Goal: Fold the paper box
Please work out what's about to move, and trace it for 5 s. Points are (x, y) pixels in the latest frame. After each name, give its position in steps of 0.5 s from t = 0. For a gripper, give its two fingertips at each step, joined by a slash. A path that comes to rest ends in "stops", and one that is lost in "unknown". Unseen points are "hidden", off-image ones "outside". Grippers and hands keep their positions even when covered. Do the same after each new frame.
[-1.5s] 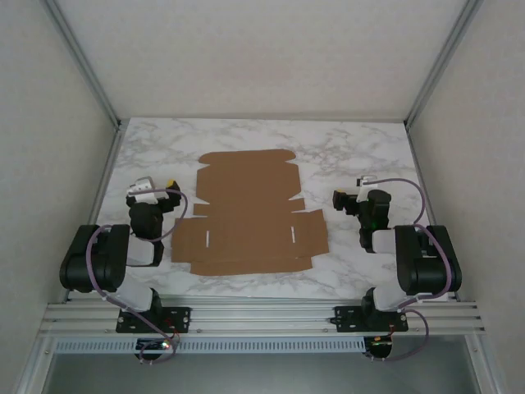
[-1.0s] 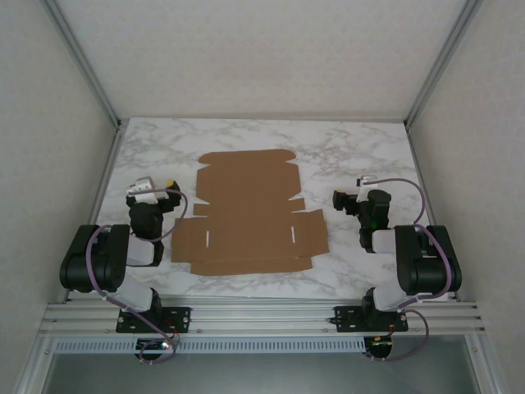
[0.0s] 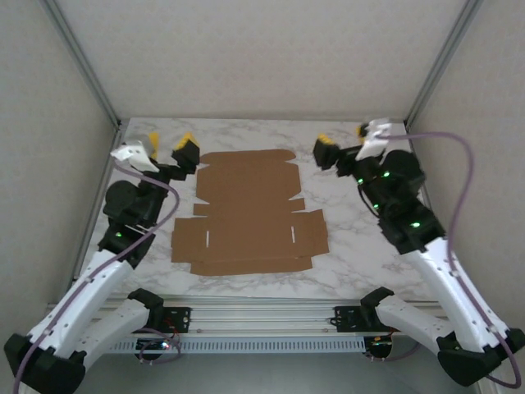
brown cardboard box blank: (249, 216) (249, 216) (249, 216) (249, 216) (253, 204) (261, 183) (266, 180) (264, 183) (261, 186) (254, 192) (251, 197)
robot's left gripper: (156, 134)/(187, 133) (179, 184)/(197, 172) (224, 213)/(225, 212) (244, 223)/(244, 223) (245, 209)/(245, 208) (251, 173)/(251, 173) (257, 167)/(257, 167) (256, 171)/(256, 171) (253, 174)/(253, 174) stops
robot's right gripper: (320, 136)/(355, 130) (301, 175)/(325, 174) (293, 181)/(293, 181) (286, 179)/(286, 179) (300, 183)/(300, 183) (301, 207)/(301, 207) (260, 220)/(260, 220) (289, 192)/(289, 192) (316, 198)/(316, 198) (292, 231)/(292, 231) (289, 204)/(301, 208)

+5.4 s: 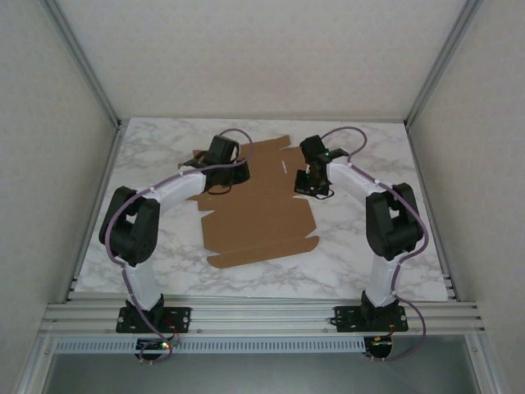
brown cardboard box blank: (251, 197) (253, 198) (254, 199) (255, 199) (255, 199) (255, 199) (257, 205) (261, 206) (263, 205) (262, 202) (262, 199)
robot's left gripper: (247, 174)/(247, 174) (240, 199)/(240, 199) (244, 196)/(244, 196) (242, 197)/(242, 197) (243, 197)/(243, 197) (242, 198)/(242, 198) (236, 178)/(242, 175) (246, 143)/(254, 132) (249, 145)/(260, 125) (244, 141)/(254, 121) (243, 154)/(252, 133)
robot's right gripper: (304, 193)/(304, 193) (303, 205)/(303, 205) (302, 218)/(303, 218) (310, 149)/(327, 155) (306, 148)/(317, 153) (306, 154)/(307, 155) (309, 155)/(309, 156) (306, 155)/(306, 155) (310, 144)/(310, 144) (305, 142)/(305, 142) (302, 141)/(302, 141)

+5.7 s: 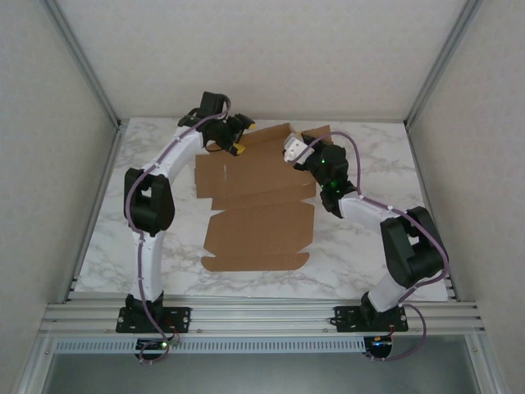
brown cardboard box blank: (261, 195) (253, 193) (244, 192) (235, 192) (239, 184) (241, 181) (241, 181) (241, 181) (241, 179) stops
robot's left gripper: (244, 147)/(253, 129) (248, 141)/(251, 133) (249, 136)/(250, 134) (247, 147)/(247, 146) (244, 136)/(244, 136) (245, 137)/(245, 137) (244, 137)/(244, 137) (244, 137)/(244, 136) (243, 136)/(243, 135) (241, 134)/(241, 134) (232, 133)/(232, 133)
robot's right gripper: (296, 136)/(296, 136) (296, 136)/(296, 135) (298, 144)/(301, 141) (298, 148)/(307, 142) (309, 142)/(319, 145) (295, 150)/(304, 163) (296, 139)/(307, 150) (287, 148)/(297, 161) (279, 141)/(284, 153) (279, 141)/(284, 155) (302, 161)/(311, 168)

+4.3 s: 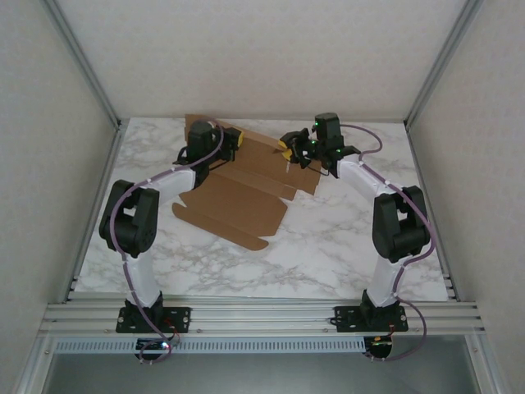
robot's left gripper: (242, 134)/(242, 134) (235, 132)/(235, 131) (230, 135)/(230, 135) stops
robot's right gripper: (279, 143)/(281, 150) (291, 148)/(302, 160) (291, 193)/(302, 197) (280, 192)/(292, 195) (276, 180)/(285, 186) (283, 185)/(296, 190) (275, 176)/(286, 181) (270, 172)/(281, 177) (261, 175)/(272, 178) (277, 177)/(285, 178) (269, 177)/(269, 177)

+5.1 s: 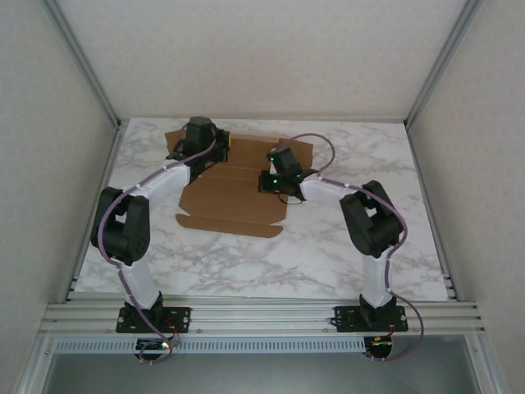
brown cardboard box blank: (237, 179) (237, 181) (236, 186) (235, 190) (235, 189) (235, 189) (235, 188) (235, 188) (235, 185) (236, 189) (236, 196)
robot's left gripper: (229, 137)/(229, 137) (229, 140)/(229, 140) (227, 152)/(227, 152) (227, 162)/(227, 161) (226, 167)/(226, 167) (225, 172)/(225, 171) (225, 178)/(225, 178) (225, 181)/(225, 181) (226, 145)/(226, 145) stops
robot's right gripper: (261, 184)/(261, 184) (263, 195)/(263, 195) (264, 194)/(264, 194) (264, 197)/(264, 197) (261, 201)/(268, 201) (258, 167)/(258, 167) (261, 153)/(261, 153) (264, 170)/(264, 170) (297, 132)/(305, 134) (295, 175)/(304, 178) (286, 187)/(298, 191)

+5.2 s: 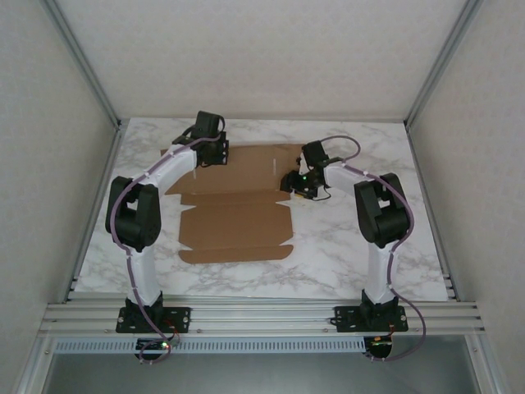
brown cardboard box blank: (236, 199) (234, 204) (234, 205) (234, 203) (237, 194) (239, 184) (240, 180) (240, 187) (238, 190) (235, 192) (235, 195)
robot's left gripper: (225, 148)/(225, 148) (225, 152)/(225, 152) (225, 151)/(225, 151) (226, 150)/(226, 150) (230, 143)/(230, 142) (235, 133)/(235, 133) (241, 141)/(241, 141) (239, 149)/(239, 149) (234, 153)/(234, 153) (230, 162)/(230, 161) (230, 162)/(230, 162)
robot's right gripper: (283, 190)/(295, 194) (276, 192)/(286, 197) (270, 190)/(278, 196) (260, 196)/(270, 200) (267, 191)/(278, 192) (304, 160)/(310, 160) (324, 164)/(328, 165) (318, 178)/(322, 179) (305, 150)/(311, 151) (281, 172)/(283, 171) (262, 244)/(262, 244)

